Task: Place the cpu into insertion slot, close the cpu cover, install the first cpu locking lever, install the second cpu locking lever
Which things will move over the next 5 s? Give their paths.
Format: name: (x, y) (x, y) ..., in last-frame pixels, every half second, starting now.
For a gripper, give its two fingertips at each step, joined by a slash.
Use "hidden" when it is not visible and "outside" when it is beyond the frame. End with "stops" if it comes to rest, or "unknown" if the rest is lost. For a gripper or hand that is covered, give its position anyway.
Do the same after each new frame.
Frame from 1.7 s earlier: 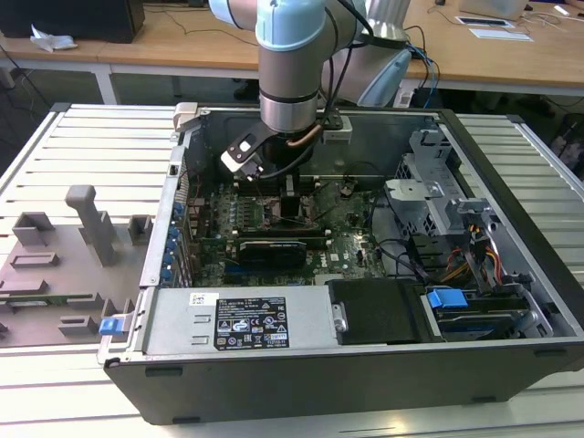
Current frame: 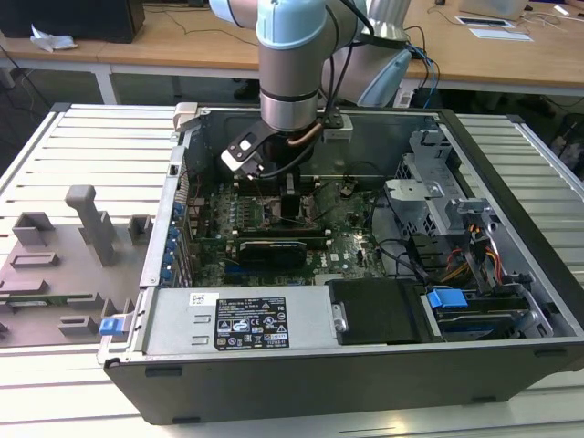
gripper: (288, 224)/(287, 203) (287, 224)/(286, 203) (287, 223)/(285, 202) (287, 220)/(286, 199) (288, 215)/(286, 194) (288, 201)/(287, 191) (288, 188)/(288, 188) (289, 178)/(289, 178) stops

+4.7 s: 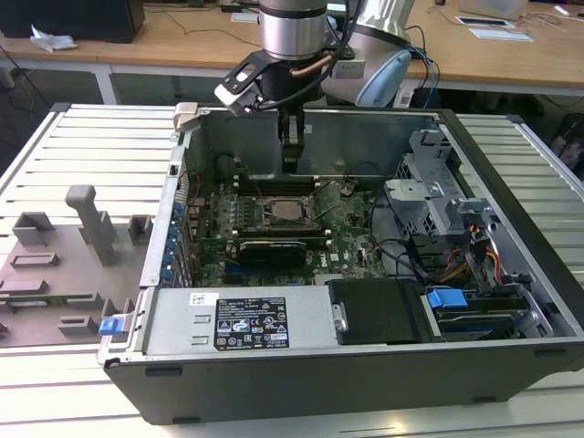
gripper: (290, 174)/(290, 173) (290, 173)/(290, 173) (301, 173)/(301, 173) (318, 173)/(318, 173) (331, 173)/(331, 173) (353, 176)/(353, 175) (356, 181)/(356, 181) (357, 183)/(357, 183) (355, 187)/(355, 187) (351, 191)/(351, 191) (345, 191)/(345, 191)

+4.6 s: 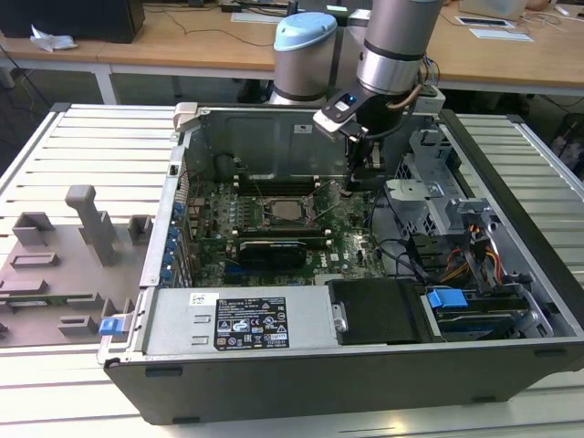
metal CPU cover frame: (324, 200) (315, 202) (307, 204) (298, 206) (289, 209) stops
gripper: (350, 191)/(350, 191) (343, 191)/(343, 191) (327, 190)/(327, 190) (319, 190)/(319, 190) (316, 190)/(316, 190) (311, 192)/(311, 192) (292, 198)/(292, 197) (279, 202)/(279, 202) (273, 207)/(273, 206) (267, 209)/(267, 209) (273, 209)/(273, 209)

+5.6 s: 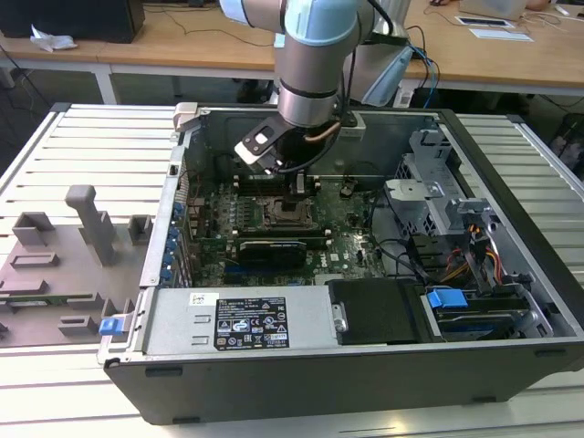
gripper: (289, 209)/(289, 209) (293, 202)/(293, 202) (294, 191)/(294, 191) (295, 182)/(295, 182) stops

